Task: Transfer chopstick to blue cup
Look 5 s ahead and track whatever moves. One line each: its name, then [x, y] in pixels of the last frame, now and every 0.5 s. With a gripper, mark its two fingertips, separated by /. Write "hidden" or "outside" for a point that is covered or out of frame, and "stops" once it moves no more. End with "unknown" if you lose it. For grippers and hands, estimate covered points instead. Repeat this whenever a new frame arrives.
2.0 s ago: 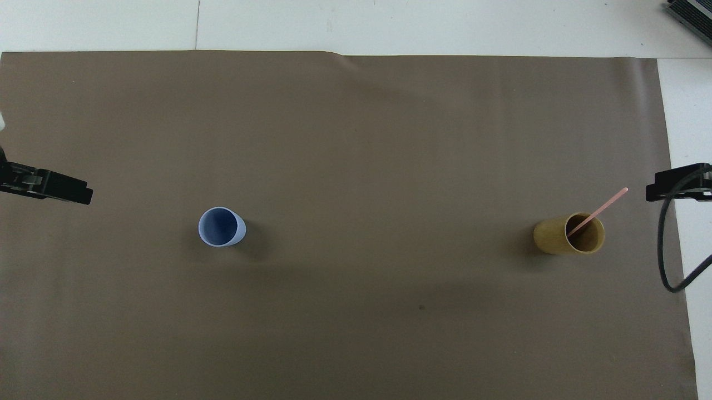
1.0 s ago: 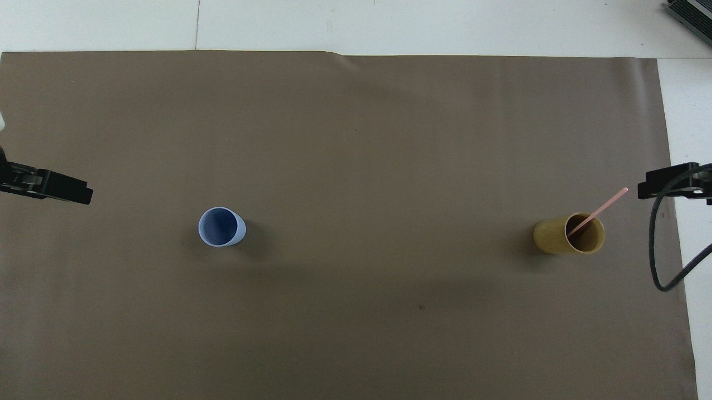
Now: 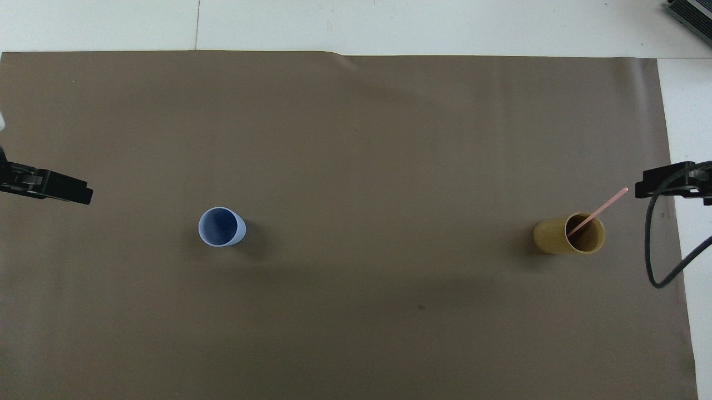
blue cup: [221, 227] [221, 227] [221, 227] [221, 227] [221, 227] [221, 227] [221, 227] [221, 227] [222, 227] [245, 213] [312, 221]
robot's left gripper: [83, 194]/[23, 185] [83, 194]/[23, 185] [83, 195]/[23, 186] [73, 192]/[11, 192] [78, 193]/[17, 191] [153, 200]/[101, 203] [203, 218]/[159, 222] [217, 224]/[187, 227] [210, 219]/[208, 219] [283, 212]/[281, 213] [330, 226]/[328, 226]
robot's right gripper: [705, 196]/[641, 190] [705, 196]/[641, 190] [706, 196]/[641, 190] [706, 196]/[641, 190] [706, 196]/[641, 190] [706, 196]/[641, 190] [706, 196]/[641, 190] [706, 197]/[642, 190] [710, 196]/[646, 188] [679, 170]/[623, 162] [655, 180]/[606, 175]

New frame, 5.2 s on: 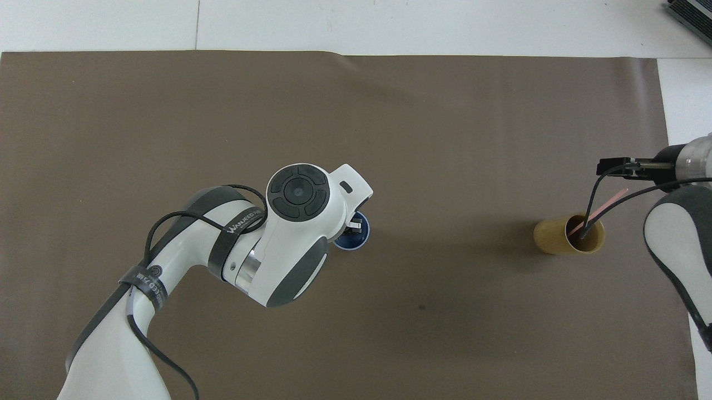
pink chopstick: [591, 218] [591, 218] [597, 220] [606, 212] [603, 210] [539, 201] [459, 197] [389, 214] [374, 218] [365, 222] [369, 227]
yellow-brown bamboo cup: [570, 234] [570, 235] [581, 239] [586, 238] [586, 238] [586, 238] [586, 238] [586, 238] [586, 238] [586, 238] hidden
robot's left gripper: [331, 228]/[329, 227] [336, 230]/[330, 230] [344, 222]/[305, 221] [254, 185]/[207, 188] [150, 179]/[97, 176] [94, 185]/[30, 183] [68, 191]/[1, 188] [62, 203]/outside [61, 206]/outside [70, 210]/[5, 204] [66, 202]/[1, 196]
robot's right gripper: [648, 173]/[601, 169] [633, 188]/[598, 187] [620, 194]/[616, 193] [645, 179]/[640, 178] [685, 171]/[679, 169] [556, 182]/[551, 178] [458, 177]/[455, 173] [419, 198]/[415, 194] [401, 202]/[397, 199] [407, 211]/[385, 194] [467, 189]/[429, 153]

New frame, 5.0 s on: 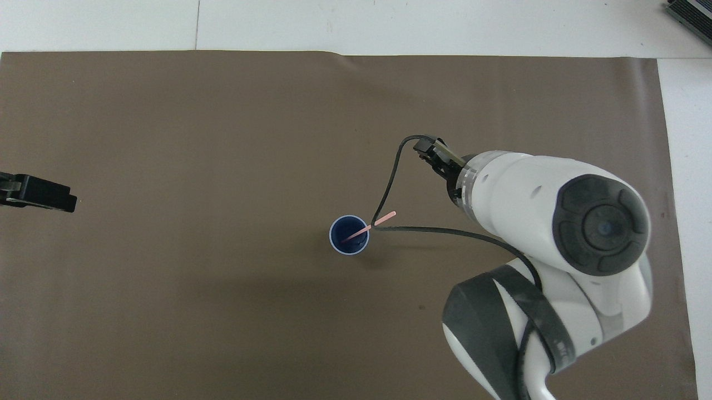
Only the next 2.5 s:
robot's right gripper: [461, 191]/[423, 155] [576, 195]/[519, 182] [646, 186]/[583, 185] [660, 180]/[599, 174] [657, 199]/[596, 193] [654, 181]/[593, 176]

